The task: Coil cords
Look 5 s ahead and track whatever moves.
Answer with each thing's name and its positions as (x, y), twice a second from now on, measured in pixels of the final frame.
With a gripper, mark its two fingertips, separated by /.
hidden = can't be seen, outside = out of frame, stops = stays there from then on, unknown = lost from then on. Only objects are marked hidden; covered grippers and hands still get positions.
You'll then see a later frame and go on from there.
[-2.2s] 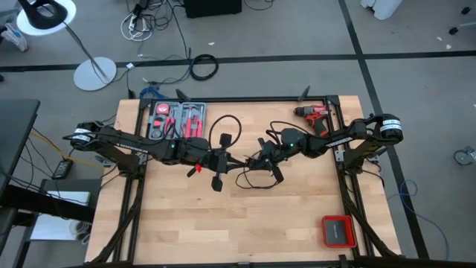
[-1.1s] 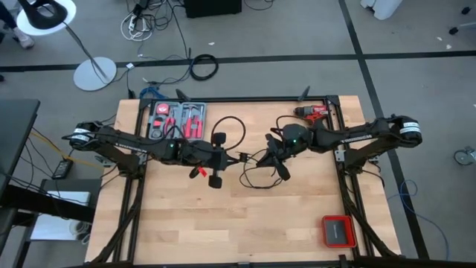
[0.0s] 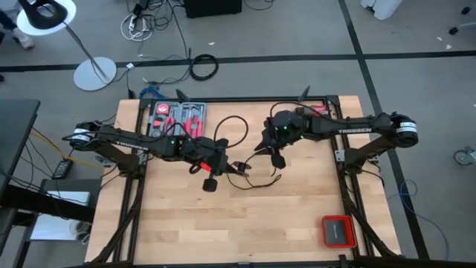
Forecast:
black cord spool: (241, 167) (245, 173) (244, 168) (244, 166) (247, 164) (248, 162) (245, 158) (242, 155) (239, 153) (239, 154) (244, 166)
robot's left gripper: (236, 172)/(236, 172) (238, 177)/(238, 177) (241, 172)/(241, 172) (242, 170)/(242, 170) (243, 166)/(243, 167) (242, 165)/(242, 165) (239, 162)/(239, 162) (236, 160)/(236, 160) (235, 153)/(235, 153) (233, 159)/(233, 159) (238, 171)/(238, 171)
robot's right gripper: (256, 154)/(255, 151) (249, 161)/(249, 158) (240, 169)/(238, 164) (238, 169)/(237, 166) (240, 172)/(240, 172) (240, 172)/(240, 172) (247, 168)/(247, 168) (253, 164)/(253, 164) (256, 170)/(256, 170) (254, 162)/(254, 162) (252, 154)/(252, 154)

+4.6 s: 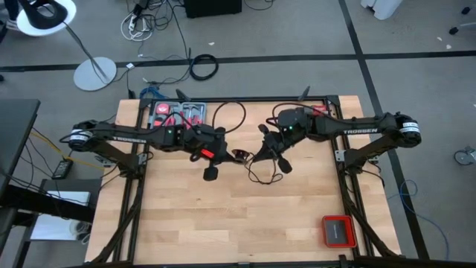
thin black cord: (263, 171) (264, 170) (259, 176) (257, 176) stops
black cord spool: (240, 156) (245, 169) (246, 174) (249, 170) (253, 167) (254, 165) (251, 174) (248, 174) (248, 173) (250, 162) (250, 158)
robot's left gripper: (234, 161)/(234, 161) (239, 174)/(239, 174) (239, 178)/(239, 178) (239, 179)/(239, 179) (250, 170)/(250, 170) (251, 171)/(251, 171) (248, 180)/(248, 180) (244, 181)/(244, 181) (244, 179)/(244, 179) (246, 168)/(246, 168) (246, 162)/(246, 162)
robot's right gripper: (254, 161)/(254, 161) (252, 154)/(252, 154) (252, 153)/(252, 153) (256, 161)/(255, 158) (256, 164)/(255, 160) (254, 173)/(253, 169) (256, 179)/(255, 176) (252, 183)/(252, 179) (245, 176)/(244, 172) (247, 172)/(245, 169) (244, 168)/(242, 165)

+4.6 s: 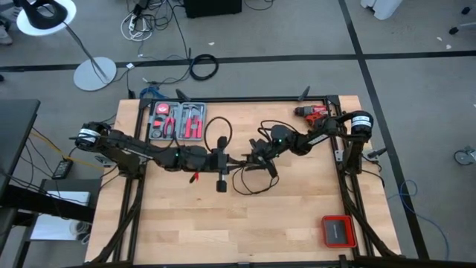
black cord spool: (250, 159) (250, 158) (249, 156) (248, 155) (242, 153) (237, 154) (237, 159) (238, 165) (239, 170) (243, 169) (248, 168)
robot's left gripper: (246, 166)/(246, 166) (246, 162)/(246, 162) (246, 160)/(246, 160) (246, 160)/(246, 160) (236, 158)/(236, 158) (232, 162)/(232, 162) (231, 163)/(231, 163) (231, 169)/(231, 169) (234, 176)/(234, 176) (235, 178)/(235, 178) (240, 175)/(240, 175)
robot's right gripper: (245, 170)/(243, 167) (244, 169)/(242, 165) (241, 171)/(239, 168) (240, 169)/(240, 169) (245, 171)/(245, 171) (249, 171)/(249, 171) (251, 172)/(251, 171) (253, 172)/(253, 172) (253, 169)/(253, 169) (250, 159)/(250, 159) (244, 154)/(243, 154)

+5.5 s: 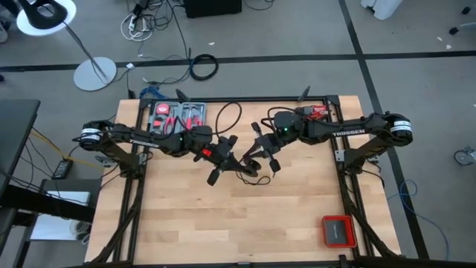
thin black cord: (254, 170) (255, 170) (257, 168) (257, 166) (256, 163) (255, 160) (253, 158) (252, 159) (252, 162) stops
black cord spool: (252, 167) (253, 165) (254, 163) (255, 159) (255, 155) (256, 152) stops
robot's left gripper: (245, 171)/(245, 171) (247, 170)/(247, 170) (248, 167)/(248, 167) (250, 164)/(250, 164) (251, 160)/(251, 160) (252, 156)/(252, 156) stops
robot's right gripper: (244, 157)/(244, 156) (245, 160)/(243, 156) (249, 164)/(247, 160) (251, 166)/(250, 163) (249, 164)/(248, 160) (247, 160)/(247, 156) (247, 157)/(246, 153) (247, 155)/(247, 155) (249, 160)/(249, 160) stops

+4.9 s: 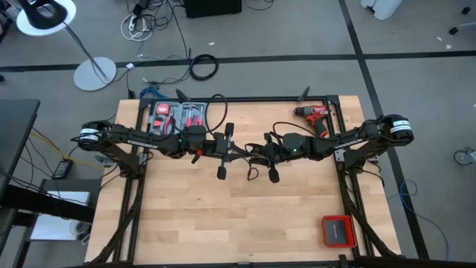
black cord spool: (256, 150) (256, 151) (256, 152) (255, 153) (250, 153) (247, 152) (244, 152) (242, 157) (245, 159) (254, 167) (256, 170)
robot's left gripper: (251, 155)/(251, 155) (251, 156)/(251, 156) (252, 156)/(252, 156) (251, 157)/(251, 157) (245, 159)/(245, 159) (241, 154)/(241, 154) (239, 159)/(239, 159) (237, 165)/(237, 165) (239, 165)/(239, 165) (248, 174)/(248, 174) (249, 177)/(249, 177)
robot's right gripper: (249, 161)/(249, 161) (249, 161)/(249, 161) (249, 161)/(249, 161) (250, 162)/(250, 162) (257, 163)/(257, 163) (262, 168)/(262, 168) (263, 164)/(263, 164) (261, 160)/(261, 160) (257, 149)/(257, 149) (250, 150)/(250, 150) (249, 159)/(248, 156)

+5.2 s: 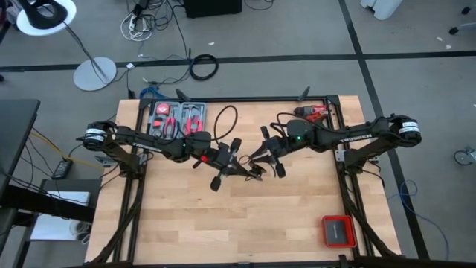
thin black cord: (254, 167) (249, 170) (243, 172) (242, 173) (243, 170) (243, 168) (245, 166) (246, 164) (246, 163) stops
black cord spool: (257, 171) (257, 171) (257, 170) (257, 169) (257, 168) (257, 168) (258, 166) (258, 163) (258, 161) stops
robot's left gripper: (249, 176)/(249, 176) (250, 174)/(250, 174) (251, 174)/(251, 174) (251, 174)/(251, 174) (251, 173)/(251, 173) (251, 173)/(251, 173) (252, 170)/(252, 170) (253, 169)/(253, 169) (253, 166)/(253, 166) stops

